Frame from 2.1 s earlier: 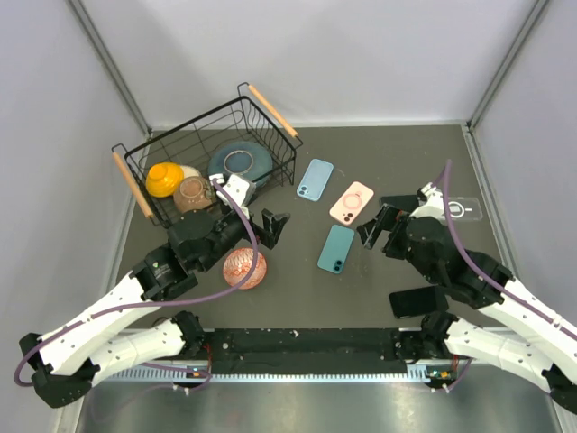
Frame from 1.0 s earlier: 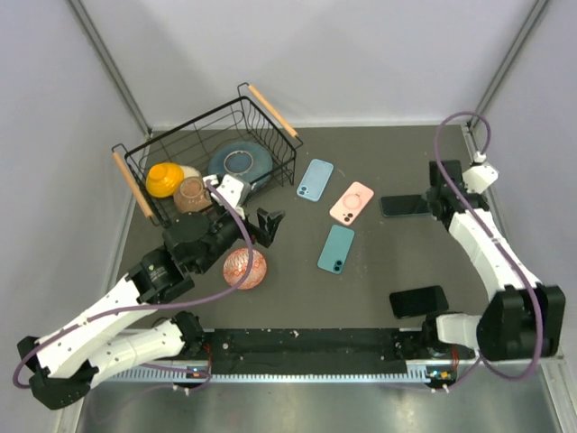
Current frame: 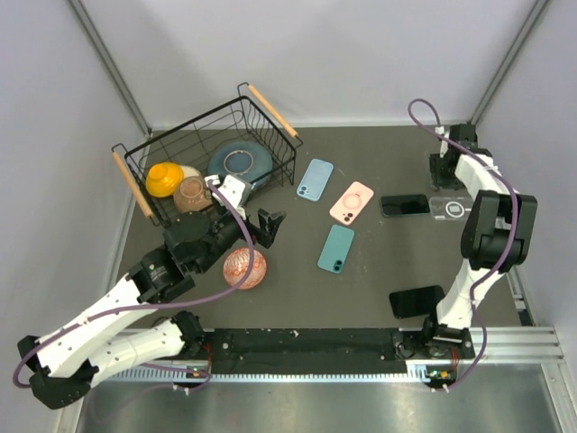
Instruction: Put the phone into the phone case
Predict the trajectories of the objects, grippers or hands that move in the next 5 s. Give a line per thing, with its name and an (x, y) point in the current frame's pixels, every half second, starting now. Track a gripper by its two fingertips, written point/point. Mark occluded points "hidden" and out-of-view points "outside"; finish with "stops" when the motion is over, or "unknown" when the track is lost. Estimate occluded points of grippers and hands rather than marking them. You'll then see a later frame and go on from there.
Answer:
clear phone case: (455, 208) (455, 208) (456, 209) (447, 215) (419, 229) (384, 255) (366, 273) stops
robot's right gripper: (438, 190)/(453, 189) (426, 201)/(433, 200) (432, 204)/(434, 203) (438, 205)/(438, 205) (423, 193)/(423, 193) (378, 227)/(378, 227) (368, 247)/(368, 247) (373, 231)/(377, 251) (379, 173)/(406, 176) (401, 197)/(423, 177) (400, 212)/(408, 186)

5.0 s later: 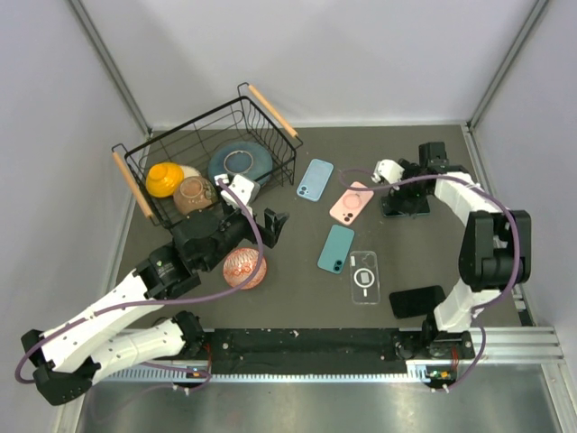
robot's left gripper: (258, 196)/(287, 213) (257, 195)/(287, 212) (256, 194)/(286, 211) (255, 193)/(285, 211) (254, 193)/(284, 210) (253, 192)/(283, 209) (251, 192)/(281, 209) (251, 191)/(281, 208) stops
robot's right gripper: (400, 212)/(408, 186) (394, 215)/(398, 190) (395, 217)/(397, 192) (397, 219)/(398, 195) (393, 208)/(399, 192) (395, 192)/(403, 186) (394, 207)/(411, 188) (400, 206)/(414, 187) (401, 205)/(414, 189) (394, 204)/(409, 194) (385, 210)/(405, 208)

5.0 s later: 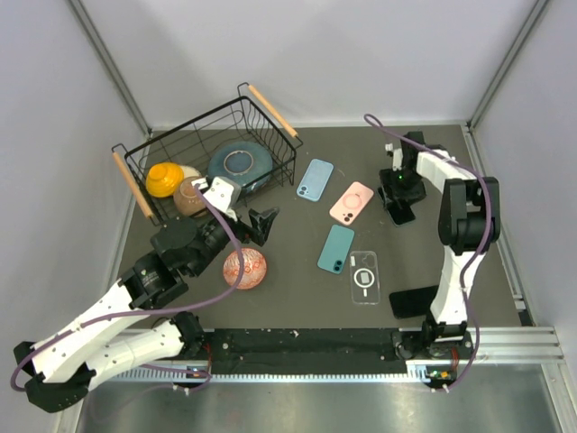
black-screen phone with teal edge: (397, 204) (389, 218) (389, 226) (376, 252) (370, 266) (367, 272) (367, 275) stops
robot's right gripper: (386, 209)/(405, 206) (379, 223)/(400, 223) (379, 229)/(400, 231) (369, 256)/(390, 261) (360, 266)/(380, 273) (358, 271)/(379, 277) (356, 274)/(378, 279) (356, 274)/(378, 279) (356, 273)/(379, 279) (354, 275)/(377, 280) (351, 273)/(378, 280)

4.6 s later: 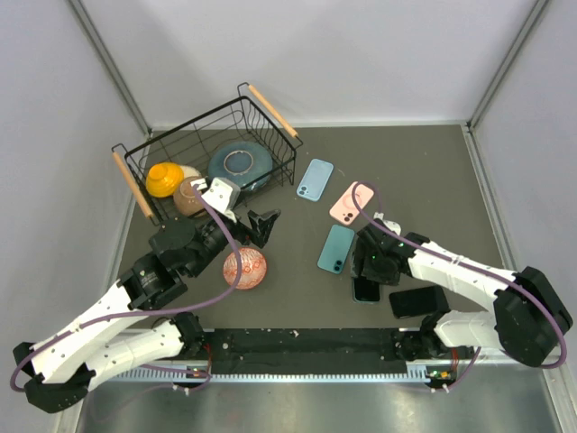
clear phone case: (364, 277) (364, 277) (364, 277) (362, 277) (358, 277) (357, 277) (356, 277) (354, 276) stops
black-screen phone with teal edge: (365, 277) (365, 277) (364, 277) (362, 277) (358, 277) (357, 277) (356, 277) (354, 276) (352, 278) stops
robot's left gripper: (250, 191)/(279, 209) (250, 191)/(279, 209) (271, 204)/(295, 216) (296, 250)/(311, 255) (320, 267)/(331, 268) (329, 277)/(337, 278) (338, 287)/(345, 288) (340, 288)/(344, 289) (344, 294)/(347, 294) stops
robot's right gripper: (354, 276)/(378, 281) (350, 272)/(378, 278) (352, 267)/(378, 272) (352, 271)/(373, 275) (348, 272)/(371, 277) (348, 272)/(371, 279) (347, 271)/(368, 280) (346, 269)/(365, 278) (346, 270)/(359, 277) stops

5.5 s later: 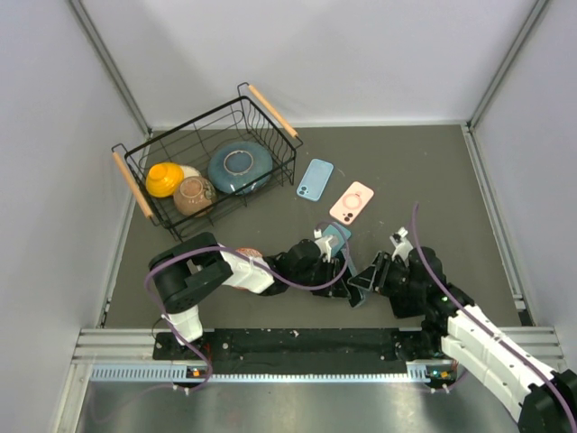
clear phone case: (350, 279) (348, 278) (348, 277) (348, 269) (344, 253) (339, 250) (339, 256) (335, 271) (330, 281) (329, 276) (329, 273)
black-screen phone with teal edge: (349, 279) (347, 278) (347, 277) (347, 269) (343, 253) (339, 250) (339, 256) (335, 271) (330, 281) (329, 276) (329, 273)
robot's left gripper: (346, 296)/(350, 296) (344, 297)/(348, 297) (343, 298)/(347, 299) (336, 282)/(349, 285) (320, 257)/(333, 259) (324, 256)/(335, 257) (334, 258)/(335, 258) (333, 273)/(334, 274) (325, 283)/(325, 283) (323, 283)/(323, 284) (323, 274)/(324, 274)
robot's right gripper: (349, 281)/(356, 283) (347, 282)/(354, 284) (354, 281)/(355, 281) (357, 277)/(358, 277) (354, 256)/(354, 256) (352, 257)/(352, 257) (350, 260)/(350, 260) (346, 258)/(348, 257) (341, 252)/(341, 252) (338, 254)/(339, 253) (336, 275)/(336, 274)

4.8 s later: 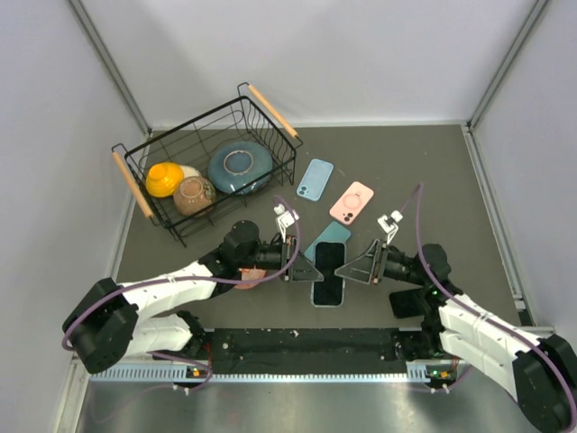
clear phone case: (328, 273) (330, 272) (329, 273) (335, 266) (355, 258) (366, 251) (373, 248) stops
black-screen phone with teal edge: (328, 273) (330, 272) (329, 273) (335, 266) (355, 258) (365, 251) (372, 248) stops
robot's left gripper: (323, 277)/(323, 277) (324, 273)/(324, 274) (323, 269)/(324, 269) (307, 258)/(322, 261) (277, 224)/(302, 232) (252, 214)/(281, 225) (243, 221)/(273, 232) (238, 217)/(268, 228) (237, 217)/(267, 228) (241, 218)/(271, 229) (270, 213)/(298, 225)
robot's right gripper: (335, 270)/(335, 269) (338, 275)/(338, 275) (336, 278)/(336, 278) (338, 269)/(338, 269) (364, 261)/(364, 261) (374, 254)/(375, 255) (379, 248)/(384, 250) (387, 230)/(388, 231) (379, 231)/(379, 231) (377, 232)/(383, 235) (376, 225)/(401, 231)

